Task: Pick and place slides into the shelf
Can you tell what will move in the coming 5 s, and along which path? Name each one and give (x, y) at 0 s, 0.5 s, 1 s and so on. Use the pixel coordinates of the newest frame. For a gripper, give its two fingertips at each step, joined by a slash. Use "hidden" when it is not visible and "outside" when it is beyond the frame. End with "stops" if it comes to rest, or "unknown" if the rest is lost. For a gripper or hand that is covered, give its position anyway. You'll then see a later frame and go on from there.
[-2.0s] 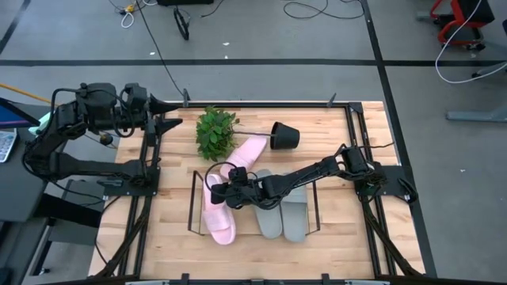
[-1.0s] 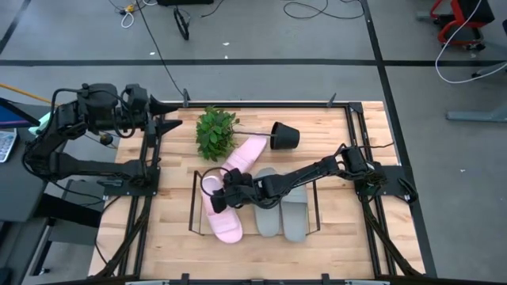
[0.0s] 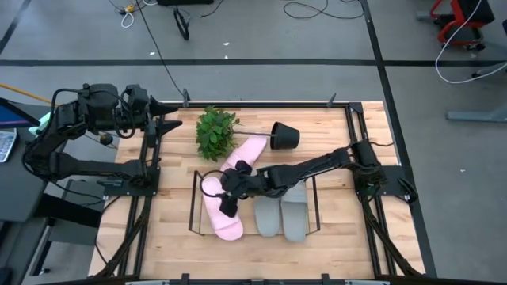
pink slide sandal: (222, 209) (222, 209) (222, 209) (222, 209) (222, 209) (221, 209) (219, 208) (219, 206) (219, 204) (219, 200) (221, 195)
robot's right gripper: (215, 195)/(221, 183) (231, 224)/(230, 208) (233, 225)/(229, 211) (240, 220)/(234, 209) (239, 227)/(232, 217) (233, 227)/(227, 217) (228, 222)/(226, 219) (227, 217)/(227, 216) (227, 215)/(227, 215) (224, 204)/(224, 204) (228, 200)/(228, 200)

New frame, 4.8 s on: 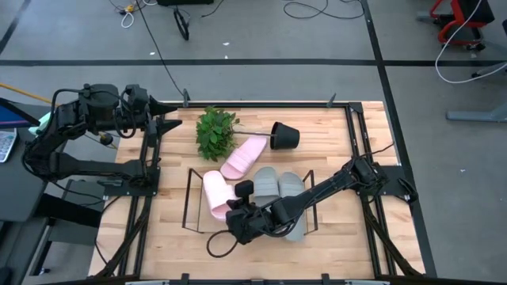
robot's right gripper: (227, 200)/(227, 200) (230, 195)/(230, 195) (225, 201)/(225, 201) (218, 207)/(218, 207) (216, 218)/(216, 218) (215, 217)/(214, 212) (236, 166)/(239, 160) (238, 155)/(243, 148) (246, 157)/(252, 146) stops

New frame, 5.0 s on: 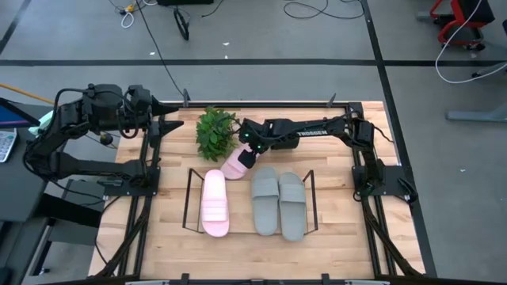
robot's right gripper: (243, 157)/(251, 148) (242, 161)/(249, 151) (244, 161)/(245, 160) (241, 158)/(242, 158) (243, 159)/(243, 159) (241, 159)/(241, 159) (241, 157)/(241, 157) (241, 155)/(242, 155) (241, 156)/(242, 156) (241, 158)/(241, 158) (236, 157)/(237, 157)

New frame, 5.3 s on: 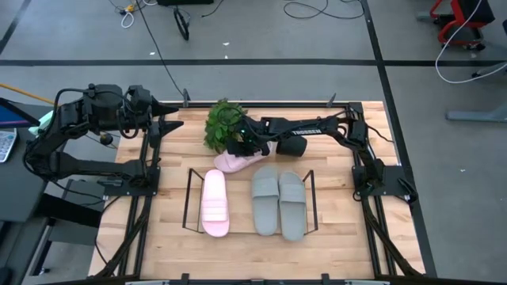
pink slide sandal: (242, 157) (240, 154) (237, 152) (237, 164) (243, 199) (243, 213) (238, 212) stops
robot's right gripper: (236, 156)/(236, 156) (234, 150)/(234, 150) (233, 143)/(233, 143) (236, 162)/(236, 162) (245, 206)/(245, 206) (244, 218)/(244, 218) (240, 218)/(239, 218) (230, 219)/(230, 219) (242, 217)/(242, 216) stops

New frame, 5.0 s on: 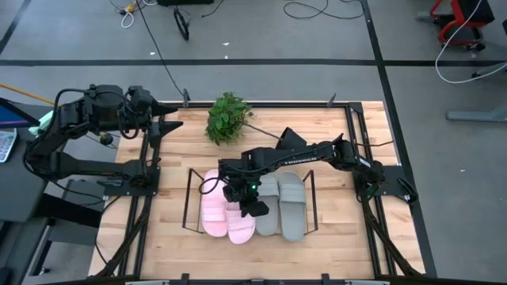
robot's left gripper: (178, 110)/(183, 123) (178, 110)/(183, 123) (178, 110)/(183, 123) (178, 110)/(183, 123) (178, 110)/(183, 123) (178, 110)/(183, 124) (180, 126)/(180, 141) (178, 154)/(174, 161) (180, 160)/(180, 160) (176, 162)/(176, 162) (184, 165)/(184, 165)
robot's right gripper: (242, 218)/(242, 217) (240, 214)/(240, 214) (241, 220)/(241, 220) (240, 216)/(238, 213) (240, 212)/(238, 207) (242, 204)/(239, 197) (257, 187)/(257, 186) stops

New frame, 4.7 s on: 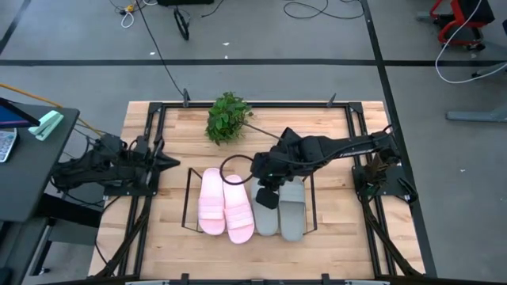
robot's left gripper: (180, 163)/(180, 164) (187, 168)/(187, 168) (193, 168)/(193, 168) stops
robot's right gripper: (259, 184)/(259, 184) (260, 190)/(260, 190) (260, 193)/(260, 193) (261, 193)/(261, 193) (261, 194)/(261, 194) (261, 195)/(261, 195) (260, 201)/(260, 201) (265, 186)/(265, 186) (303, 177)/(303, 177) (319, 175)/(319, 175) (317, 173)/(317, 173)

